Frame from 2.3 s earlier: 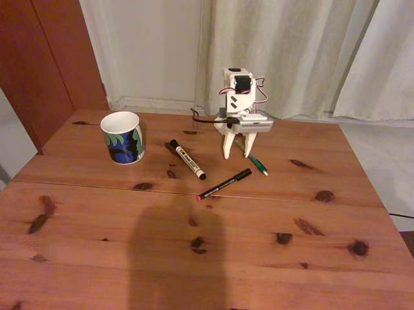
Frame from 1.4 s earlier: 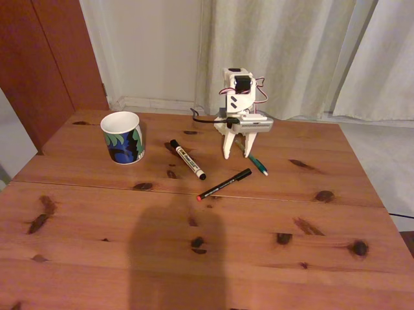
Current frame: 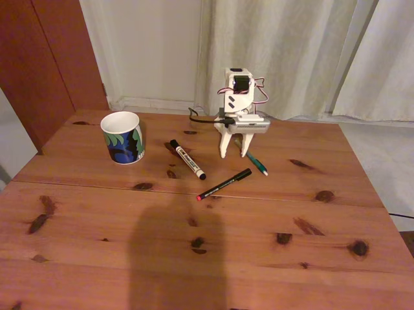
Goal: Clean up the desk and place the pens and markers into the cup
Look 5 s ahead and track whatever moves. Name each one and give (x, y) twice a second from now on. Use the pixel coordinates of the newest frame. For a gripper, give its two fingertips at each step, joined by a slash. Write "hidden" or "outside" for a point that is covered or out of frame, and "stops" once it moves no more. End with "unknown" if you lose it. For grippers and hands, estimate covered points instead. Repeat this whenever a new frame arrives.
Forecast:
teal pen: (252, 158) (252, 158) (252, 158) (252, 158) (252, 158) (252, 158) (253, 157) (254, 160) (243, 158) (215, 134) (151, 108)
gripper: (240, 158)/(227, 158) (238, 156)/(226, 156) (247, 148)/(234, 149) (258, 150)/(247, 154) (255, 149)/(244, 152) (253, 152)/(243, 156) (255, 159)/(245, 162) (256, 160)/(255, 161) (250, 171)/(248, 171) (216, 139)/(213, 139) (147, 109)/(145, 109)

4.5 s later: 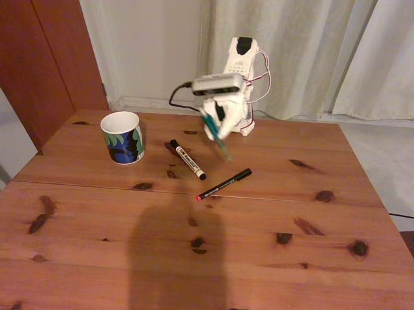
teal pen: (215, 134) (151, 108) (98, 86) (96, 82) (93, 79) (91, 76) (91, 76) (103, 109) (111, 129) stops
gripper: (216, 139)/(213, 139) (147, 109)/(145, 109) (94, 85)/(93, 85) (86, 78)/(86, 78) (87, 82)/(87, 82) (85, 72)/(85, 72) (84, 72)/(85, 71) (87, 79)/(87, 77) (121, 94)/(117, 92) (186, 157)/(179, 154) (200, 165)/(193, 163)

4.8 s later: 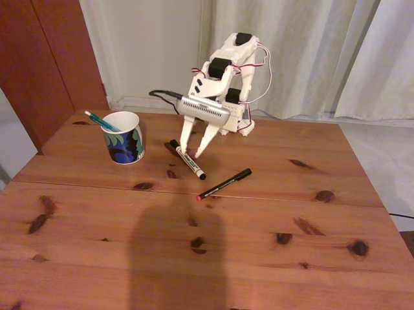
white marker with black cap: (188, 160) (188, 160) (188, 160) (188, 160) (188, 160) (188, 160) (188, 159) (191, 158) (193, 157) (191, 157) (175, 158)
gripper: (194, 159)/(187, 157) (203, 172)/(196, 170) (199, 171)/(193, 170) (192, 168)/(186, 167) (200, 157)/(194, 157) (193, 160)/(188, 161) (184, 155)/(178, 155) (190, 155)/(185, 156) (193, 157)/(188, 158) (191, 158)/(188, 158) (179, 161)/(175, 161)

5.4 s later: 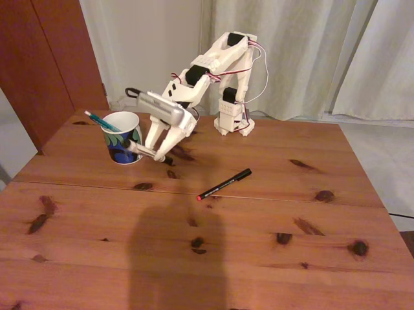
white marker with black cap: (148, 152) (122, 119) (118, 92) (113, 83) (113, 81) (113, 126) stops
gripper: (153, 161)/(151, 159) (125, 130)/(123, 129) (116, 100)/(115, 99) (110, 89)/(110, 88) (109, 87)/(109, 85) (110, 89)/(109, 86) (139, 128)/(134, 124) (144, 132)/(139, 129) (150, 140)/(146, 137) (162, 148)/(158, 146) (195, 140)/(191, 138)

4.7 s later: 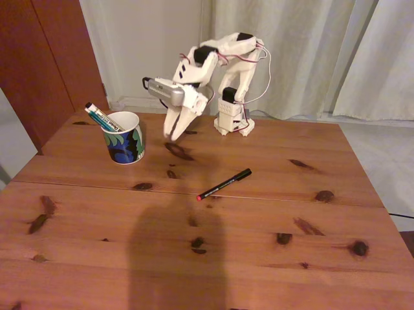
black pen with red end: (224, 185) (224, 185) (224, 185) (224, 185) (224, 185) (222, 182) (221, 181) (216, 179) (209, 175) (203, 171) (192, 144)
gripper: (172, 142)/(168, 139) (210, 149)/(207, 146) (222, 162)/(218, 159) (236, 175)/(232, 171) (239, 178)/(234, 175) (234, 181)/(230, 177) (232, 181)/(228, 178) (226, 186)/(222, 183) (222, 193)/(220, 192) (205, 175)/(204, 174) (195, 149)/(194, 148)

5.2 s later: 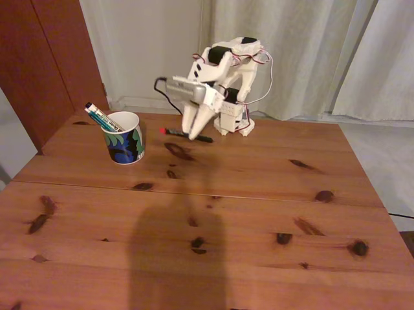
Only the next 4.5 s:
black pen with red end: (186, 135) (169, 129) (153, 117) (140, 97) (129, 82) (124, 93) (120, 103) (116, 116) (115, 125) (115, 125)
gripper: (188, 139)/(186, 139) (170, 133)/(169, 133) (155, 124)/(154, 123) (135, 95)/(135, 95) (126, 80)/(126, 79) (115, 82)/(115, 82) (111, 97)/(111, 97) (110, 99)/(110, 96) (125, 114)/(123, 110) (179, 140)/(171, 136)

